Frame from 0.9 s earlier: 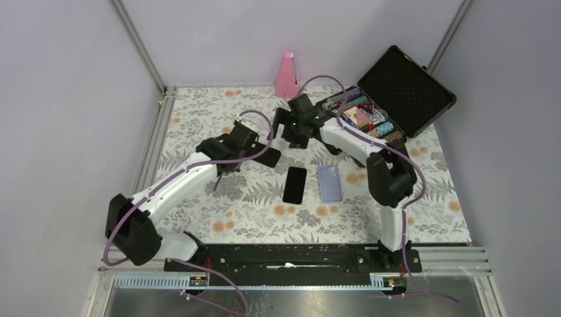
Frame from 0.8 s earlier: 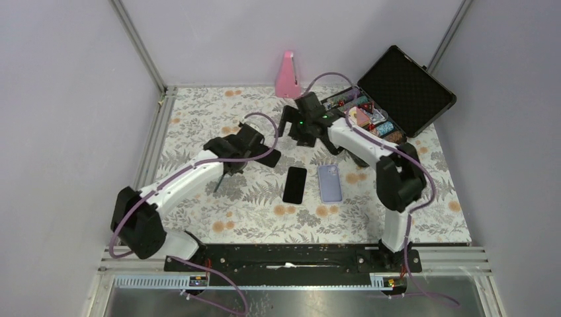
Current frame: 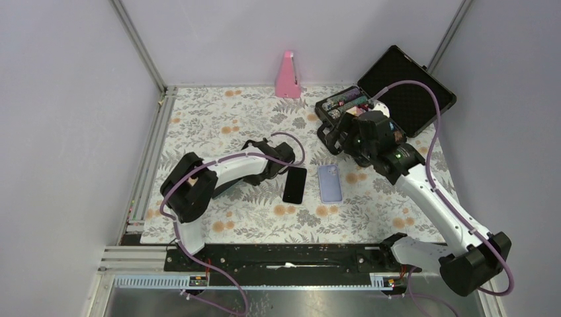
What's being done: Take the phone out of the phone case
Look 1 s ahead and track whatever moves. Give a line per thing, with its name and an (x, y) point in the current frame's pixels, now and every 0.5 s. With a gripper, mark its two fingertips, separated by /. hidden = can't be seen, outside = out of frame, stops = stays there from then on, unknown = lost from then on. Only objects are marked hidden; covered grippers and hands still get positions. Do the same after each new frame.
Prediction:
robot's left gripper: (236, 174)/(242, 178) (244, 189)/(251, 193) (247, 161)/(273, 170)
robot's right gripper: (328, 136)/(351, 145) (339, 139)/(362, 148) (350, 144)/(374, 153)

